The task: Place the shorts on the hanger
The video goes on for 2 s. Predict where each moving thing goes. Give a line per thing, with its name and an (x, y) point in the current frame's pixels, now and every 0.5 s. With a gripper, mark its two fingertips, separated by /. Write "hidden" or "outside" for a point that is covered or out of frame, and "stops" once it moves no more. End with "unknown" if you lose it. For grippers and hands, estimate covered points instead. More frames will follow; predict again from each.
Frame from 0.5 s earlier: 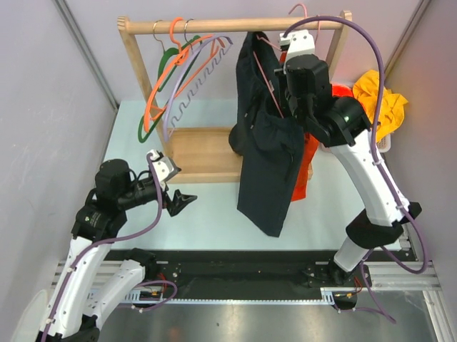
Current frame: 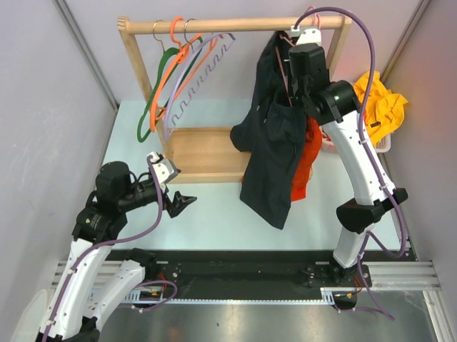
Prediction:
pink wire hanger: (292, 60) (310, 58) (307, 61) stops
orange shorts: (303, 123) (313, 119) stops
pink wire hanger: (311, 64) (322, 61) stops
robot's left gripper: (182, 172)/(197, 196) (182, 171)/(197, 195) (181, 174)/(196, 198) (172, 183)/(189, 205) (149, 184)/(169, 206)
robot's right gripper: (300, 81)/(300, 81) (313, 82)/(315, 82) (282, 95)/(310, 89) (294, 125)/(325, 114) (298, 183)/(318, 160)

